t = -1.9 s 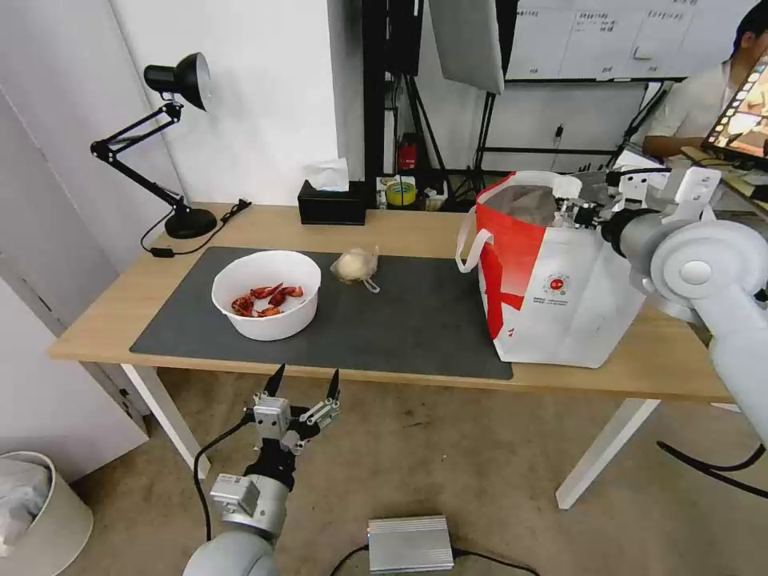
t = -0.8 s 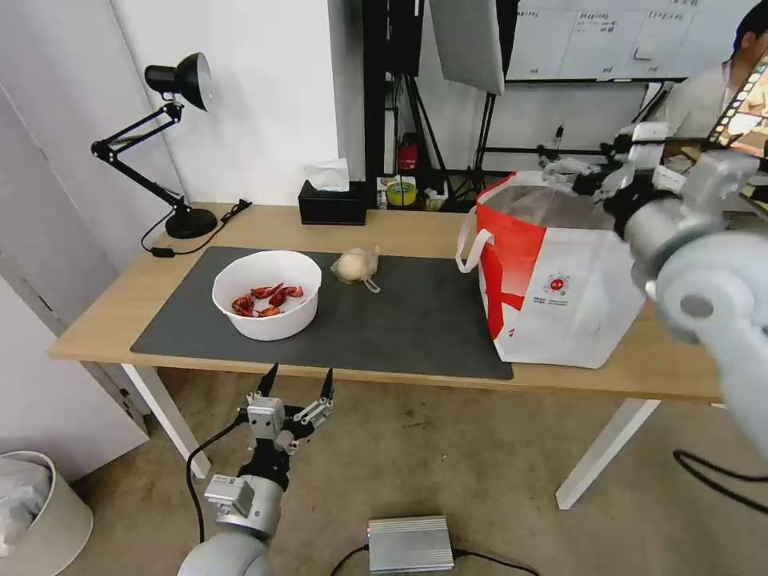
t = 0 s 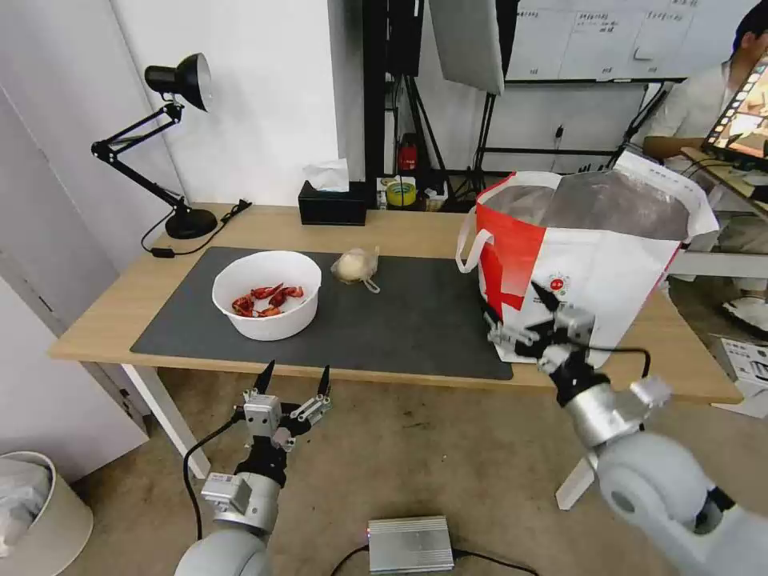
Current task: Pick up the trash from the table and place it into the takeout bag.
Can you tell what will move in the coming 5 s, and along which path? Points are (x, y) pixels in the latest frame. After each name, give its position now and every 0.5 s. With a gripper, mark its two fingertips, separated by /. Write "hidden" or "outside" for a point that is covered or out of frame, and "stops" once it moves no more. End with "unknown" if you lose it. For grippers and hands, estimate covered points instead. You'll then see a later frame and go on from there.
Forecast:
robot's left gripper: (271, 364)/(328, 368) (270, 369)/(326, 373) (273, 373)/(329, 378) (271, 375)/(328, 380) (268, 372)/(324, 376) (266, 374)/(323, 378) (257, 379)/(314, 382) (256, 379)/(313, 382) (250, 379)/(308, 382) (249, 374)/(306, 377) (255, 374)/(312, 377)
robot's right gripper: (533, 283)/(480, 296) (531, 336)/(482, 345) (525, 358)/(476, 366) (520, 367)/(472, 375) (516, 367)/(468, 374) (433, 297)/(391, 308) (395, 238)/(354, 244) (392, 227)/(353, 229) (378, 240)/(342, 247) (368, 250)/(334, 259) (372, 254)/(339, 263)

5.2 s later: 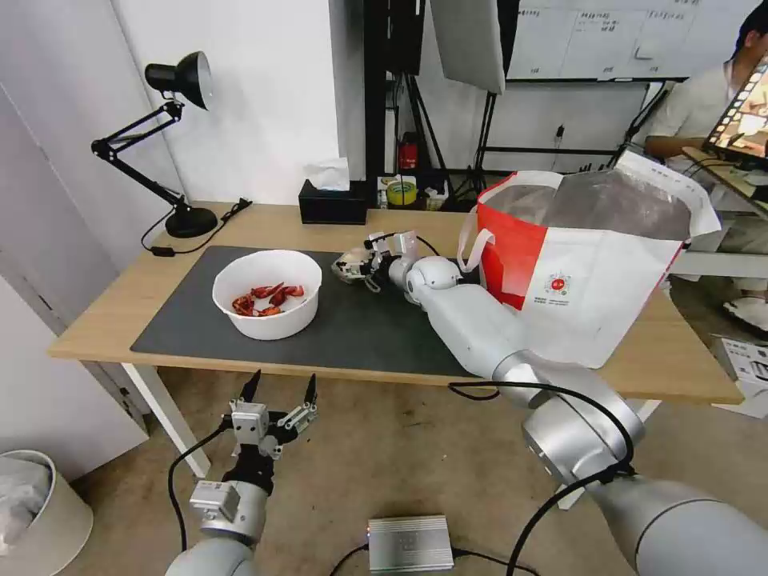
small knotted plastic bag of food: (355, 266) (356, 266) (371, 270) (408, 276) (462, 232) (515, 189) (560, 158) (572, 179) (584, 200) (582, 210) (581, 216)
robot's left gripper: (258, 374)/(315, 377) (258, 376)/(315, 379) (258, 377)/(315, 380) (258, 376)/(316, 378) (259, 375)/(317, 377) (260, 374)/(319, 377) (266, 378)/(325, 381) (267, 379)/(325, 382) (271, 379)/(328, 382) stops
robot's right gripper: (372, 254)/(339, 264) (363, 261)/(347, 266) (373, 264)/(372, 264) (403, 289)/(402, 290) (430, 280)/(429, 280) (497, 183)/(495, 183) (564, 151)/(562, 151) (586, 181)/(585, 181) (585, 200)/(584, 200) (582, 211)/(579, 211) (594, 212)/(562, 205)

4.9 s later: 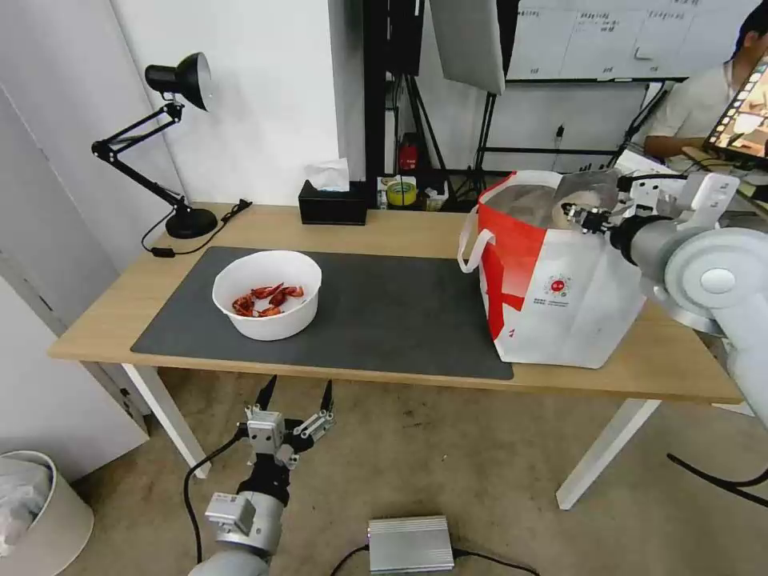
robot's left gripper: (273, 379)/(331, 383) (274, 379)/(331, 382) (271, 377)/(329, 380) (264, 374)/(322, 378) (260, 374)/(319, 377) (262, 375)/(321, 379) (261, 374)/(319, 378) (261, 374)/(319, 377) (259, 373)/(318, 376) (202, 332)/(264, 325) (175, 303)/(221, 280)
robot's right gripper: (592, 211)/(565, 206) (607, 210)/(553, 200) (572, 155)/(524, 146) (516, 216)/(470, 235) (502, 307)/(455, 326) (514, 342)/(465, 356) (524, 354)/(473, 366) (523, 360)/(472, 372) stops

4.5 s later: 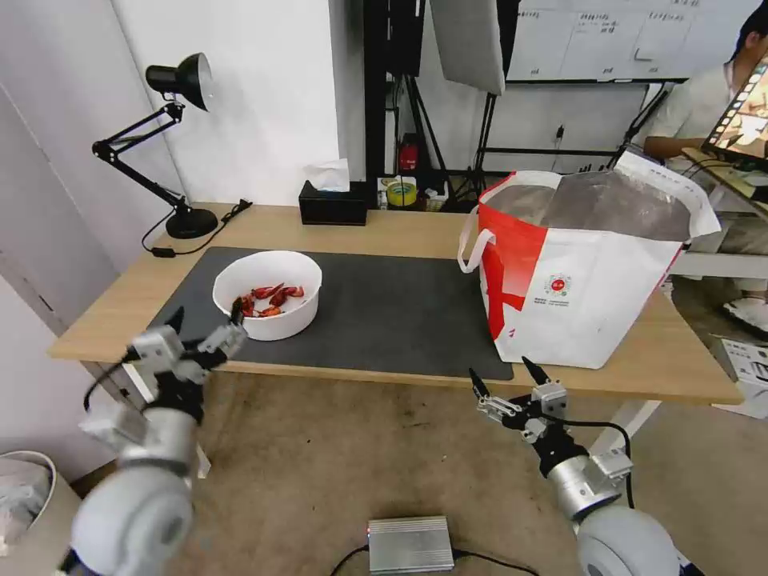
white bowl with crayfish shells: (266, 294) (266, 294) (266, 294) (267, 294) (267, 295) (268, 296) (272, 301) (298, 259) (342, 205) (425, 170) (478, 151)
robot's left gripper: (202, 332)/(264, 325) (175, 303)/(221, 280) (185, 294)/(230, 276) (187, 303)/(232, 288) (209, 303)/(238, 293) (222, 296)/(226, 295) (229, 292)/(229, 292) (251, 243)/(252, 243) (289, 191)/(289, 191) (363, 155)/(363, 155) (413, 132)/(413, 132)

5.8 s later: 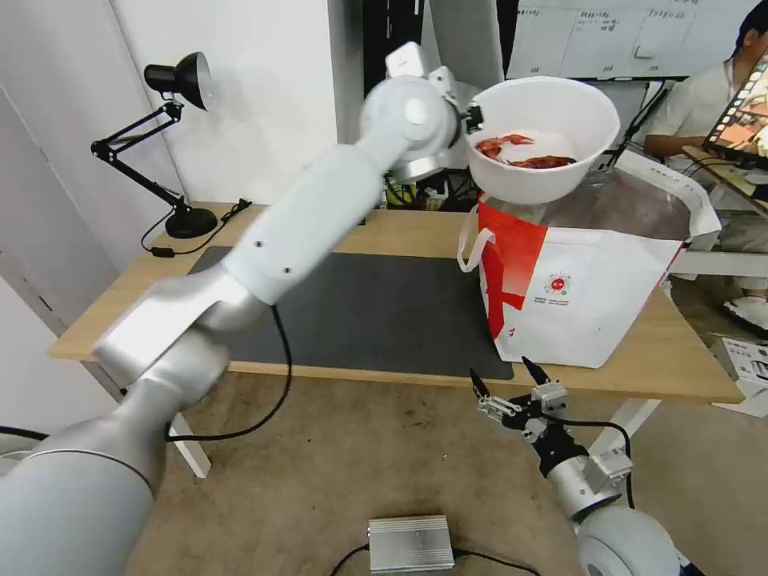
white bowl with crayfish shells: (541, 139) (560, 168) (568, 186) (571, 180) (558, 168) (560, 178) hidden hidden hidden hidden hidden
robot's left gripper: (476, 127)/(476, 127) (494, 153)/(494, 153) (500, 176)/(500, 176) (509, 165)/(509, 165) (494, 145)/(494, 145) (499, 155)/(499, 155) (511, 172)/(513, 172) (491, 168)/(527, 168) (411, 174)/(468, 171) (316, 198)/(368, 192) (236, 265)/(287, 262)

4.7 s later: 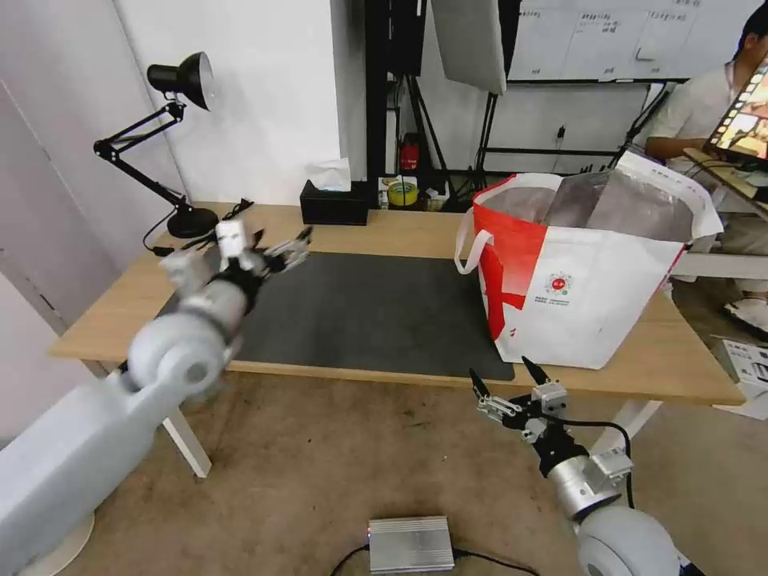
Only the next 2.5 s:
robot's left gripper: (255, 236)/(305, 233) (227, 278)/(277, 274) (188, 310)/(241, 304) (183, 347)/(236, 343) (181, 370)/(233, 366) (183, 372)/(235, 368)

